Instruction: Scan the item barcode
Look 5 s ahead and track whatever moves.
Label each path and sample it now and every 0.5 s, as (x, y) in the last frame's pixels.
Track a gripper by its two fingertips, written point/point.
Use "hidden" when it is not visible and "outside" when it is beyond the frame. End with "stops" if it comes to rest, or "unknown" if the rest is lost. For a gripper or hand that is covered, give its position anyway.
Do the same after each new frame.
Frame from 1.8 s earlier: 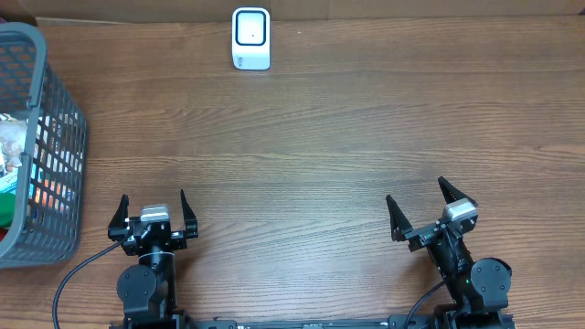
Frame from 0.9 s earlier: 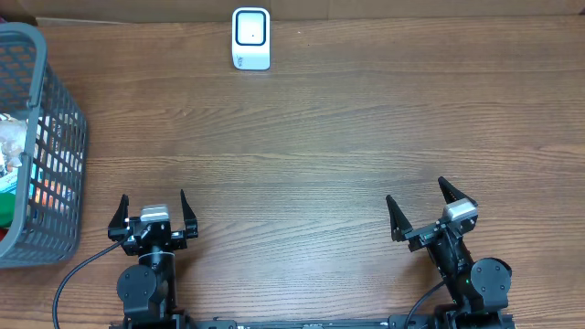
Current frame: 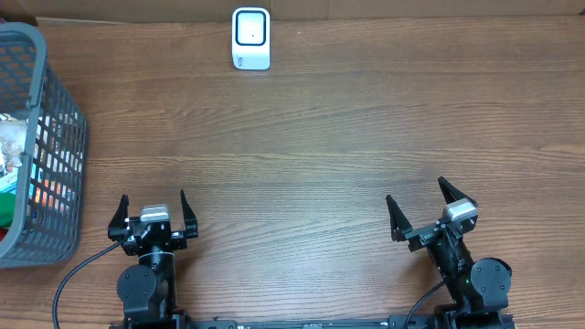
robot's left gripper: (127, 195)/(180, 191) (127, 195)/(180, 191) (127, 195)/(180, 191) (127, 195)/(180, 191) (127, 195)/(180, 191) (124, 195)/(178, 191) (129, 195)/(182, 192) (120, 180)/(180, 182) (126, 98)/(185, 101) (53, 93)/(111, 66) outside

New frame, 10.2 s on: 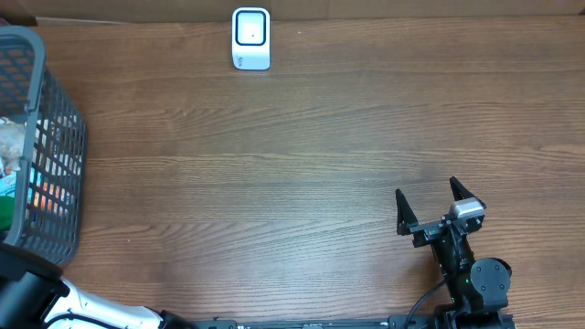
red sauce bottle with green cap: (1, 235) (1, 235) hidden hidden hidden hidden (184, 37) (230, 78) (236, 158) (240, 187) (240, 196)
robot's left gripper: outside outside outside outside outside (48, 55)/(74, 48) (191, 69)/(214, 63) (226, 110)/(247, 105) (225, 184)/(245, 179) (230, 201)/(249, 196) (228, 209)/(247, 204)

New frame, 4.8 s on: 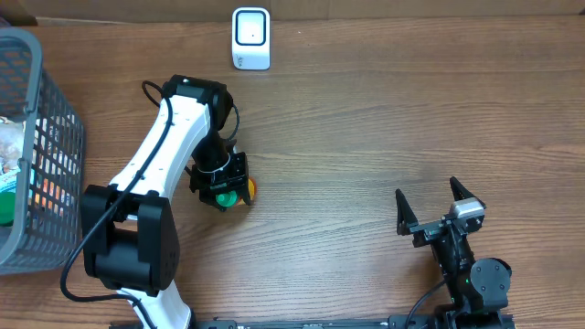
red sauce bottle with green cap: (239, 193) (242, 204) (244, 207) (246, 201) (248, 196) stops
robot's left gripper: (228, 209)/(247, 204) (229, 220)/(248, 216) (218, 225)/(263, 213) (227, 157)/(271, 149) (173, 94)/(227, 83) outside/(41, 70) outside outside outside/(4, 179) outside/(19, 183) (3, 225)/(29, 198)

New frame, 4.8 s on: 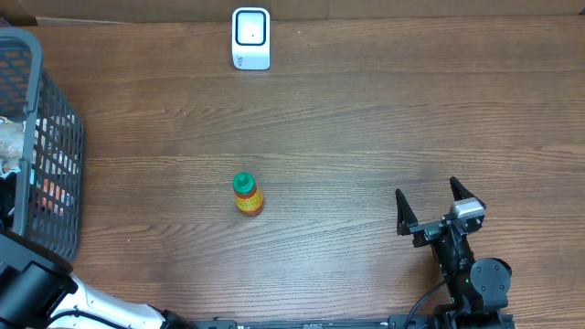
jar with green lid: hidden hidden (1, 199) hidden (146, 97) (196, 150) (207, 170) stops
robot's left gripper: (0, 227)/(31, 194) (6, 226)/(29, 201) outside outside/(31, 62) (151, 115)/(183, 107) (179, 161)/(206, 155) (189, 171)/(230, 165) (131, 90)/(182, 77) outside outside (25, 230)/(37, 201)

